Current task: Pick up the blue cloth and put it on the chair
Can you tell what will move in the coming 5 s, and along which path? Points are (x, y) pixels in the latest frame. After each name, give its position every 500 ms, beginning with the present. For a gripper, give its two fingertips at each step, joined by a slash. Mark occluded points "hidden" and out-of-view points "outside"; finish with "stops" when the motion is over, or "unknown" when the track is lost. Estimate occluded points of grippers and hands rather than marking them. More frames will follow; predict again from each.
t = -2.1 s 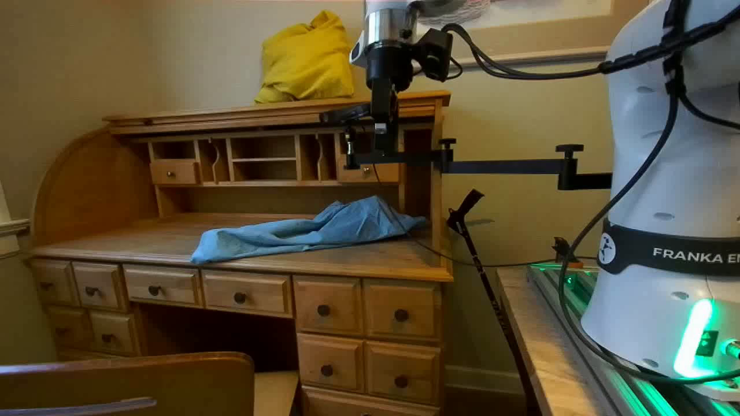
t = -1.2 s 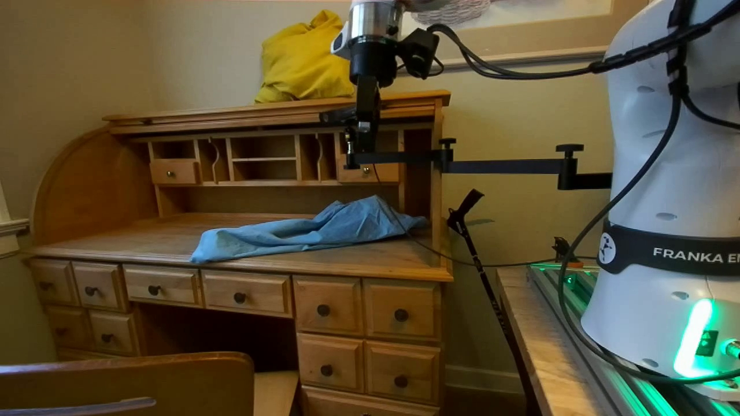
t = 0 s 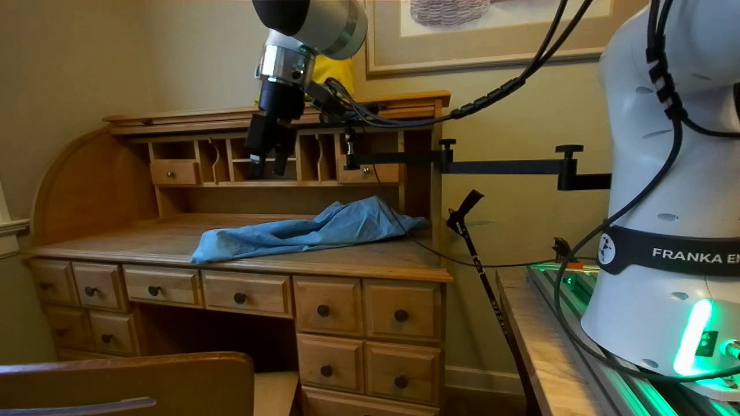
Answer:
gripper: (276, 175)/(255, 177) (270, 180)/(243, 186) (269, 183)/(242, 189) (273, 195)/(246, 202) (274, 206)/(251, 218) (276, 215)/(256, 228) (271, 225)/(254, 240) (272, 232)/(257, 249) (273, 240)/(261, 253) (263, 249)/(259, 253) (244, 258)/(244, 258)

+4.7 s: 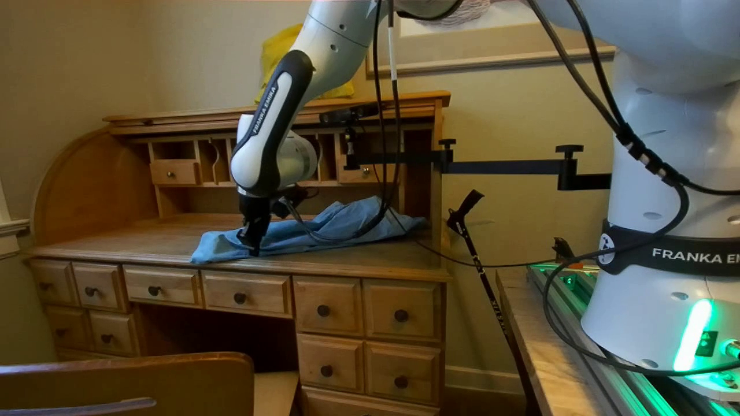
blue cloth: (309, 232) (307, 234) (306, 235) (306, 235) (306, 235) (304, 235) (293, 242) (276, 257) (256, 266) (236, 274) (216, 283)
gripper: (255, 253)/(253, 255) (244, 256)/(242, 258) (250, 233)/(238, 244) (266, 232)/(250, 247) (270, 244)/(258, 258) (262, 252)/(258, 257) (246, 259)/(246, 259) (226, 278)/(225, 278) (205, 278)/(204, 279) (185, 273)/(184, 274) (154, 270)/(153, 271)

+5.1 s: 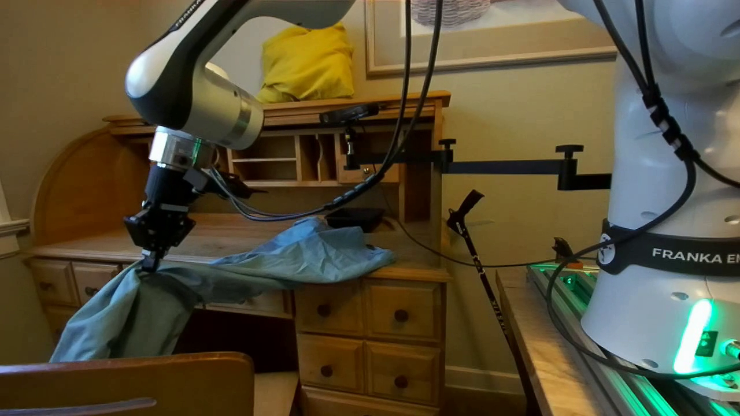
blue cloth: (214, 284) (198, 289) (183, 298) (165, 334) (173, 341) (182, 346) (188, 350) hidden hidden hidden hidden
gripper: (152, 270)/(151, 270) (130, 271)/(128, 271) (101, 269)/(100, 270) (94, 265)/(92, 265) (152, 274)/(150, 274) (175, 282)/(174, 283) (195, 286)/(189, 291) (201, 278)/(186, 293) (200, 270)/(177, 285) (215, 239)/(182, 249) (232, 229)/(199, 238)

